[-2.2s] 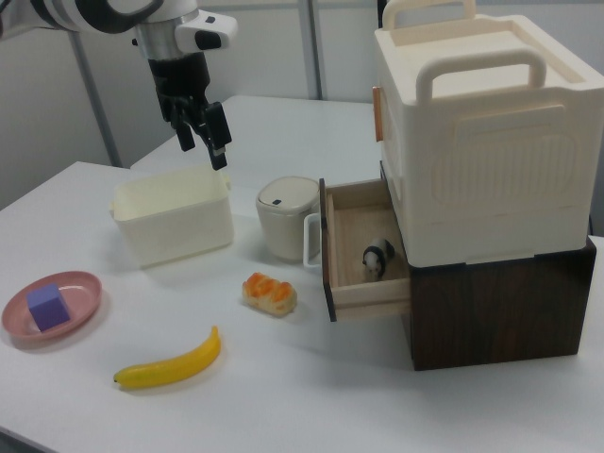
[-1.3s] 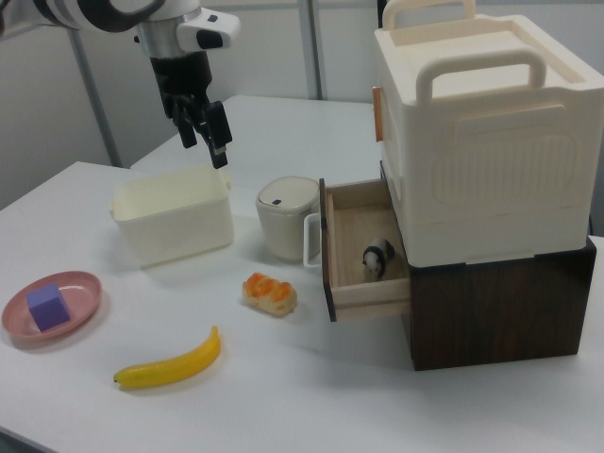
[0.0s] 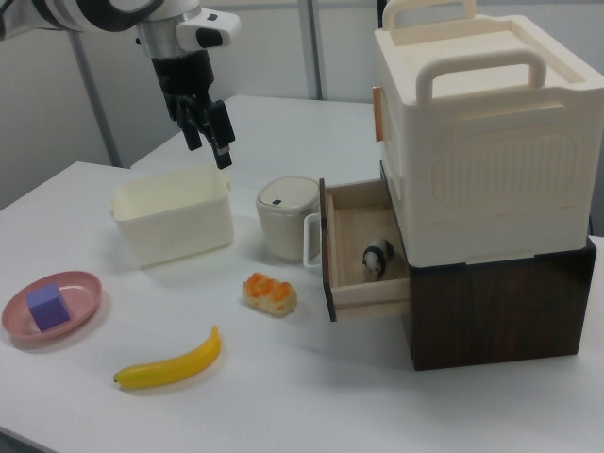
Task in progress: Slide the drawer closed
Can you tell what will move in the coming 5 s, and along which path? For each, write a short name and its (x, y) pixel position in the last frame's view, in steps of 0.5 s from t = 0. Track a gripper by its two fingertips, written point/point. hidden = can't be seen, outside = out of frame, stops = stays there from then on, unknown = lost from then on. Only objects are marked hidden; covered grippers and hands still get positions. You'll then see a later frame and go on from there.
wooden drawer with white handle: (366, 246) (366, 246) (366, 246) (366, 246) (366, 246) (366, 246) (370, 246) (375, 246) (380, 245) (388, 244) (395, 243)
gripper: (225, 165)/(197, 149) (224, 166)/(197, 150) (225, 174)/(203, 164) (207, 187)/(207, 186) (232, 221)/(232, 221) (258, 238)/(258, 238) (282, 257)/(282, 257) (303, 264)/(302, 264) (311, 268)/(310, 268) (325, 271)/(324, 271) (346, 281)/(345, 281)

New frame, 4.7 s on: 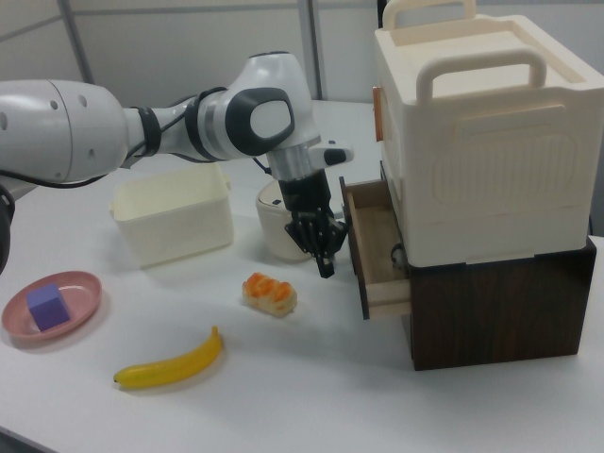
wooden drawer with white handle: (391, 243) (398, 242) (407, 241) (417, 240) (425, 238) stops
gripper: (330, 276)/(329, 276) (354, 277)/(354, 277) (359, 277)/(359, 277) (378, 274)/(378, 274) (385, 269)/(385, 269) (393, 267)/(393, 267) (393, 267)/(393, 266) (366, 252)/(366, 252) (339, 235)/(339, 235) (346, 241)/(346, 240) (371, 236)/(371, 236)

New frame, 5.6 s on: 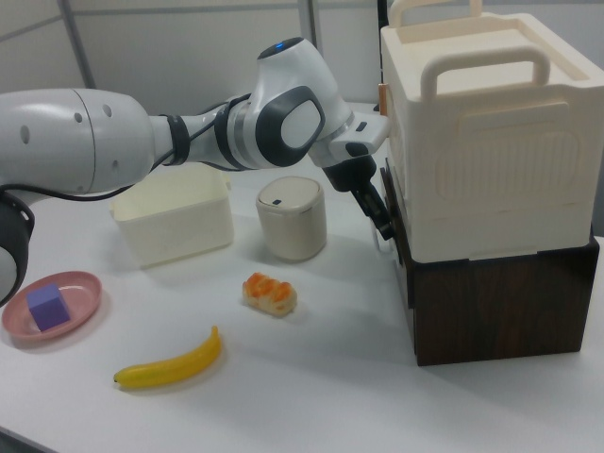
gripper: (391, 236)/(391, 235) (398, 239)/(397, 239) (390, 235)/(390, 235) (327, 220)/(327, 220) (307, 212)/(307, 212) (324, 180)/(323, 179) (327, 178)/(327, 178) (325, 185)/(325, 185) (271, 189)/(270, 189) (207, 185)/(203, 185) (210, 180)/(172, 174)

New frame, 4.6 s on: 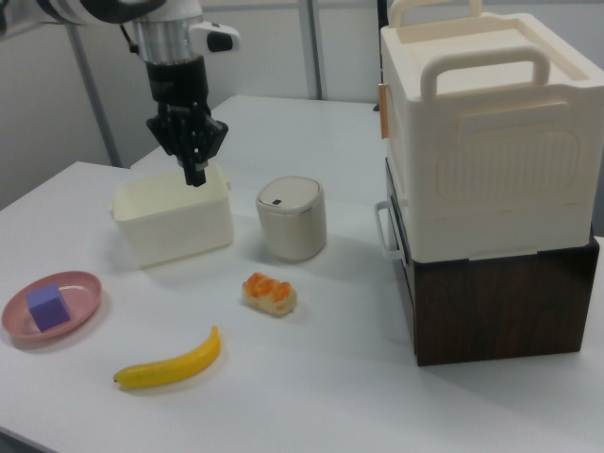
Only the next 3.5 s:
gripper: (200, 184)/(195, 183) (213, 177)/(169, 169) (227, 160)/(199, 145) (243, 161)/(216, 143) (236, 167)/(203, 153) stops

